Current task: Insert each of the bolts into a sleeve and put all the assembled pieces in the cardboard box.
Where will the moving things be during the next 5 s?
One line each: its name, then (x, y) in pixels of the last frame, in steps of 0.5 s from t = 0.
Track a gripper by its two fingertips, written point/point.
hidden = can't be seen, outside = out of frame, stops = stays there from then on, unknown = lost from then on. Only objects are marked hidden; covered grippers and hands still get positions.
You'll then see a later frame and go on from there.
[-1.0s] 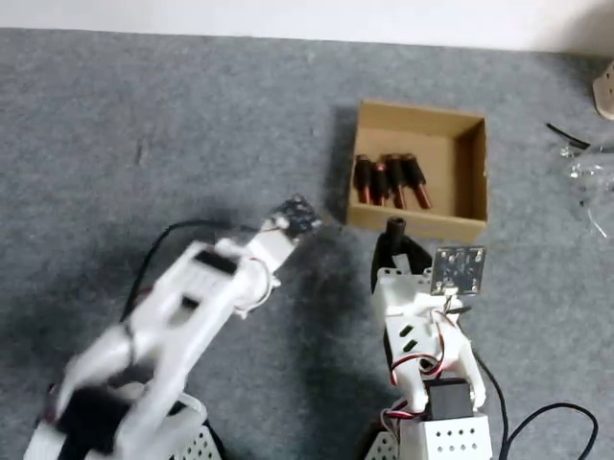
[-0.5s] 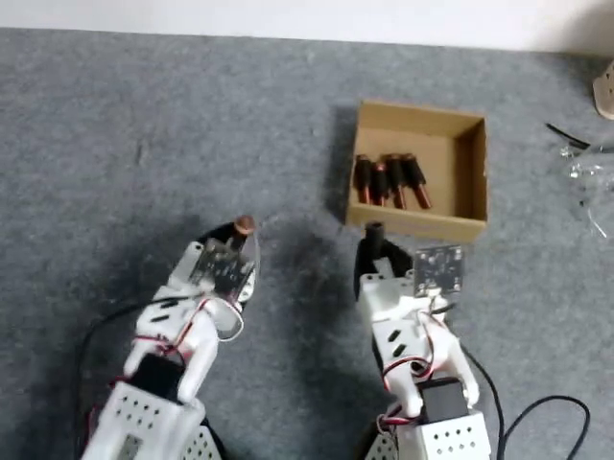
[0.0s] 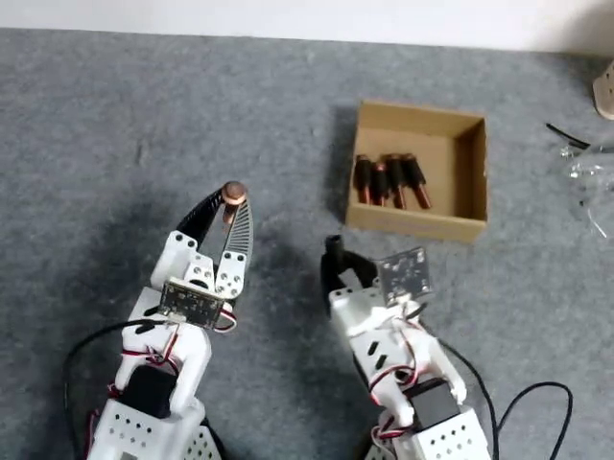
copper bolt: (232, 201) (260, 208) (268, 209) (268, 214) (283, 233) (294, 243) (304, 245) (329, 237) (366, 225) (377, 193) (403, 185)
black sleeve: (334, 252) (300, 264) (289, 261) (292, 254) (296, 253) (299, 252) (307, 249) (330, 239) (366, 227) (377, 196) (402, 184)
left gripper: (223, 190)/(246, 196) (241, 196)/(265, 196) (245, 196)/(270, 194) (244, 200)/(268, 199) (262, 219)/(285, 219) (273, 224)/(300, 227) (236, 209)/(275, 212) (180, 208)/(202, 209) (151, 216)/(157, 217) stops
right gripper: (324, 256)/(344, 252) (291, 272)/(309, 260) (280, 269)/(298, 254) (282, 261)/(301, 246) (285, 259)/(304, 244) (289, 258)/(308, 242) (295, 253)/(315, 239) (318, 240)/(339, 228) (353, 225)/(375, 217) (366, 196)/(387, 191) (393, 184)/(413, 182)

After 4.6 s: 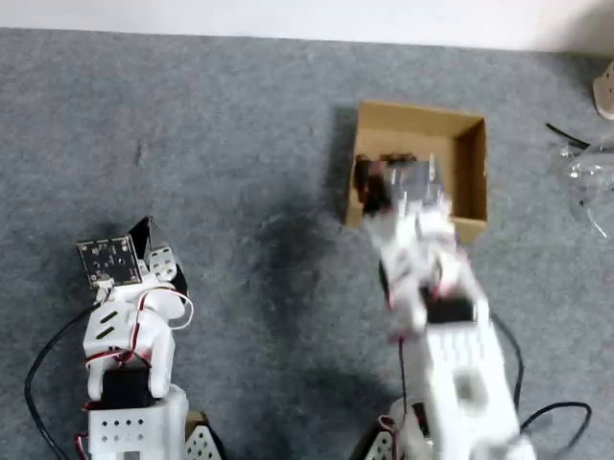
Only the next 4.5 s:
copper bolt: (378, 186) (409, 185) (430, 183) hidden hidden hidden (460, 191) stops
black sleeve: (378, 189) (409, 182) (429, 177) hidden hidden hidden (460, 183) stops
right gripper: (367, 190)/(389, 185) (400, 183)/(420, 181) (419, 179)/(442, 177) (428, 171)/(454, 170) (423, 185)/(449, 184) (394, 225)/(414, 225) (389, 263)/(396, 263) (385, 302)/(391, 301) stops

